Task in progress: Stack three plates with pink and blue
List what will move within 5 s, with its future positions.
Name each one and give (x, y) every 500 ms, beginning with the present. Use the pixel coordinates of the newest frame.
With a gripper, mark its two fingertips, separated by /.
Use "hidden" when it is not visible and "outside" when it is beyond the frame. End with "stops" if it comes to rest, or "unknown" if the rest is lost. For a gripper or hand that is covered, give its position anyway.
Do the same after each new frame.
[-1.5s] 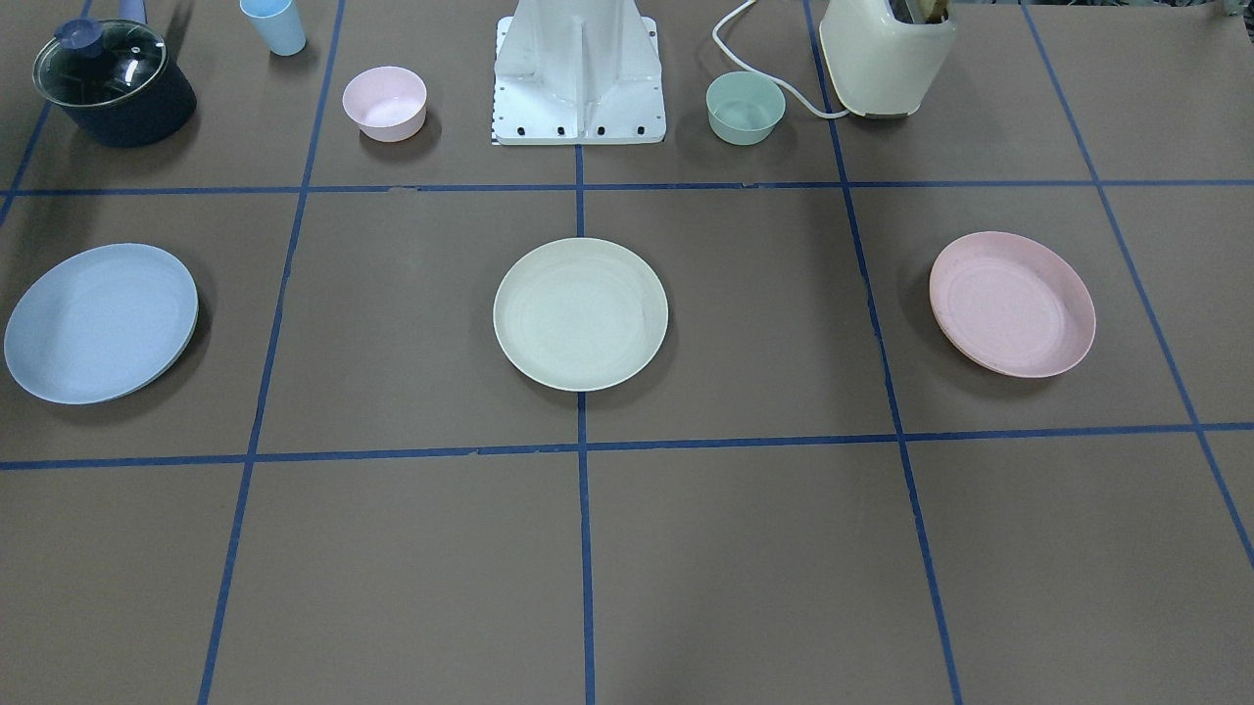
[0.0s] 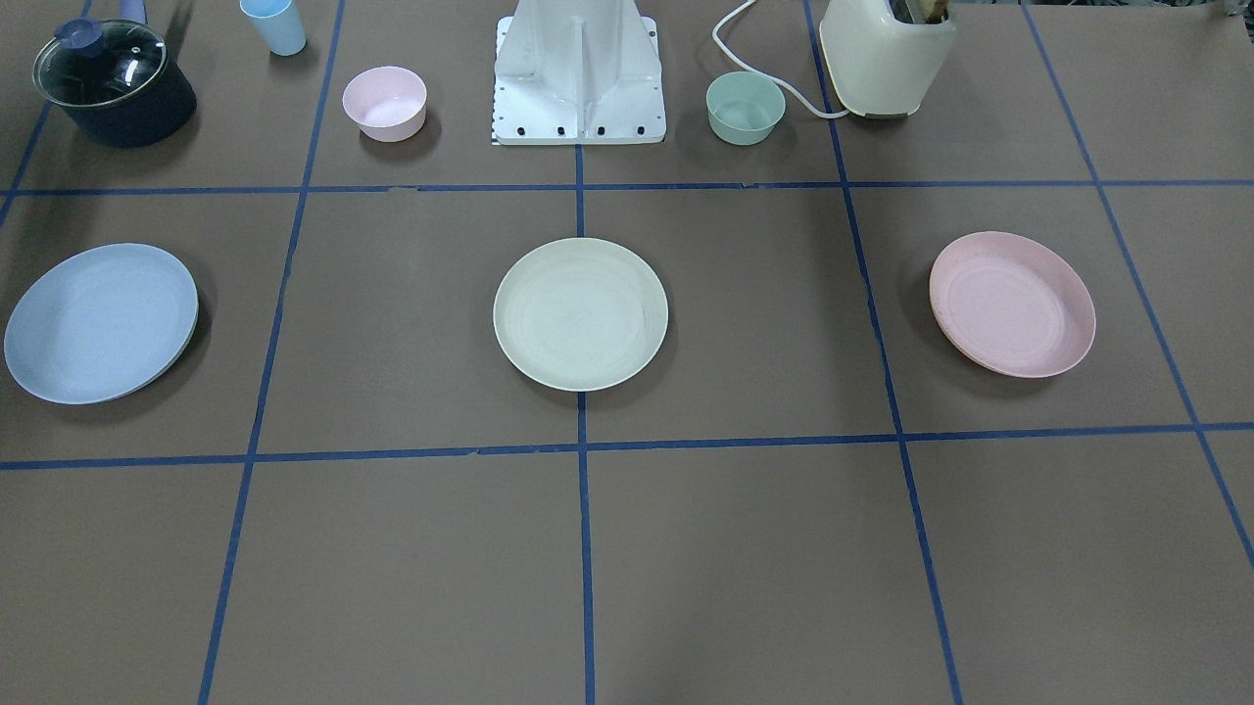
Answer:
pink plate: (1011, 304) (1011, 304) (1011, 304) (1011, 304) (1011, 304) (1011, 304) (1011, 304) (1011, 304) (1001, 297) (991, 291) (936, 281)
robot's left gripper: outside outside outside/(1201, 207) (1221, 262)/(1155, 242) (1169, 279)/(1109, 261) (1129, 293)/(1075, 278) (1109, 291)/(1057, 279) (1090, 294)/(1042, 282) (1079, 294)/(1048, 287) (1062, 293)/(1057, 292) (1041, 294)/(1038, 293)

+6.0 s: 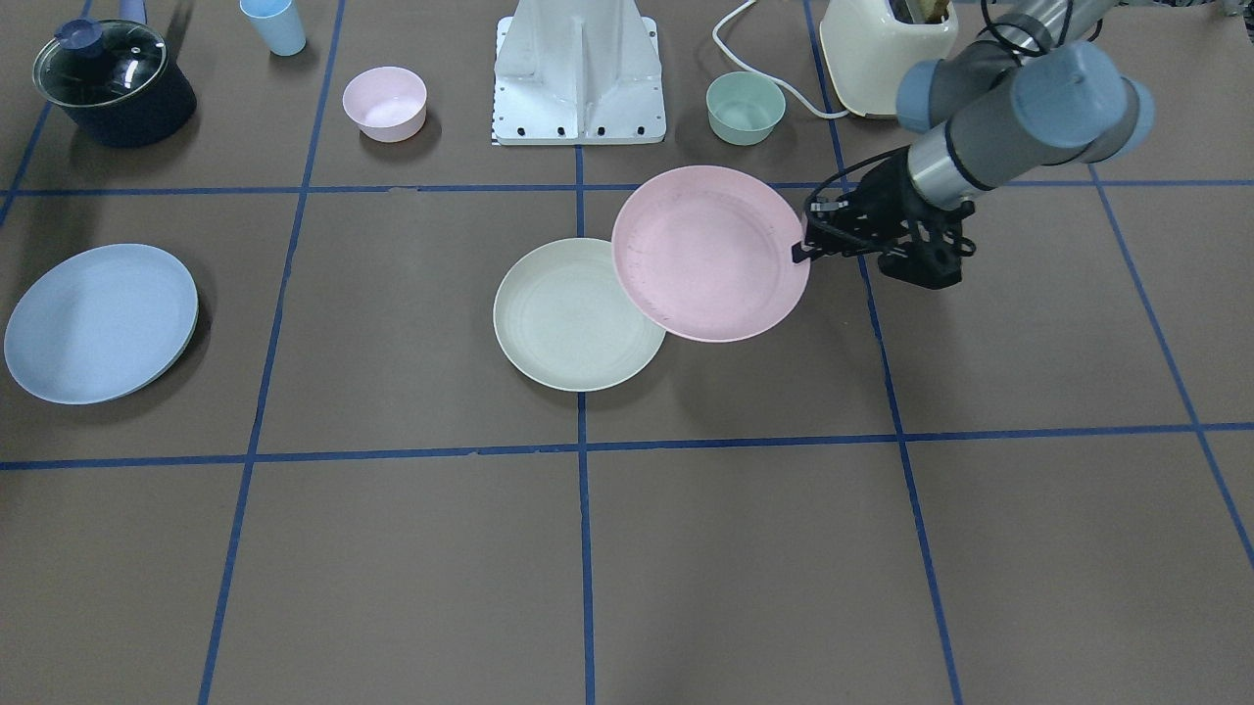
pink plate: (711, 253) (637, 283) (585, 304) (581, 307) stops
robot's left gripper: (796, 259)/(793, 258) (697, 286)/(694, 285) (663, 300)/(660, 299) (657, 295)/(654, 294) (663, 295)/(651, 293) (690, 293)/(650, 286) (781, 289)/(742, 279) (833, 297)/(793, 285) stops
robot's right gripper: outside outside outside outside outside outside outside (25, 306)/outside (35, 313)/outside stops

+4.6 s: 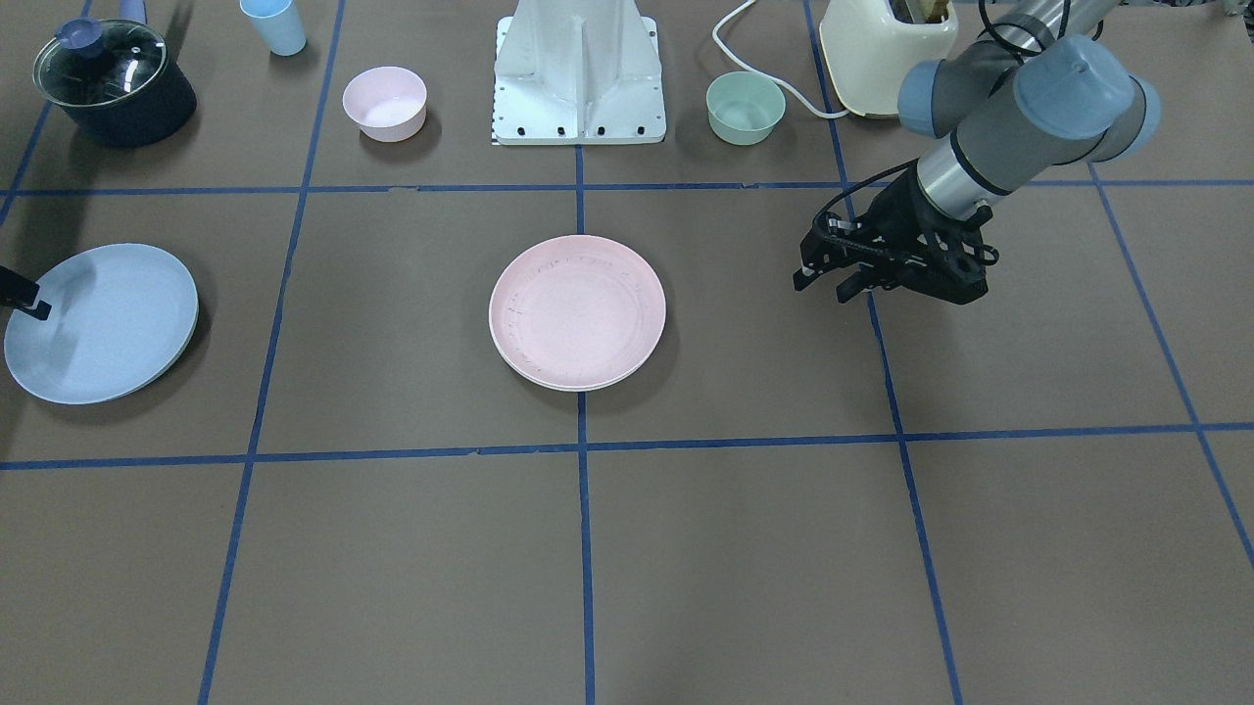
blue plate: (100, 323) (100, 323) (178, 320) (268, 316) (357, 312) (496, 292) (555, 282) (567, 279) (571, 287) (573, 299) (574, 309)
robot's left gripper: (836, 297)/(797, 285) (838, 297)/(798, 286) (843, 297)/(803, 285) (845, 295)/(805, 283) (877, 298)/(836, 284) (924, 301)/(883, 285) stops
robot's right gripper: (42, 312)/outside (37, 318)/(8, 319) (34, 320)/(30, 320) (75, 309)/(72, 309) (247, 302)/(244, 303) (436, 272)/(432, 272) (487, 259)/(484, 259) (492, 260)/(489, 260) (494, 265)/(491, 264) (496, 271)/(492, 271) (505, 278)/(461, 274)

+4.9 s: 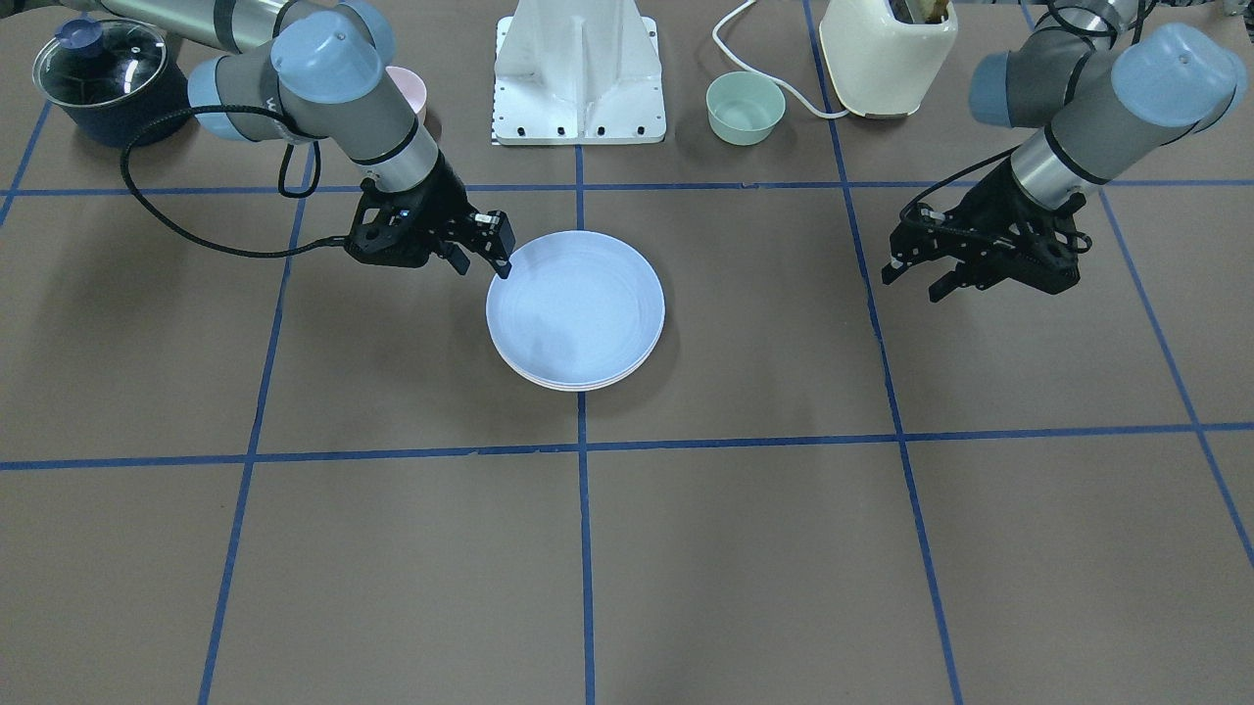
robot's left gripper: (928, 297)/(885, 280) (963, 299)/(919, 280) (1116, 303)/(1066, 282) outside/(1250, 280) outside outside outside stops
robot's right gripper: (507, 277)/(468, 273) (414, 304)/(353, 294) (169, 307)/(99, 307) outside outside outside outside stops

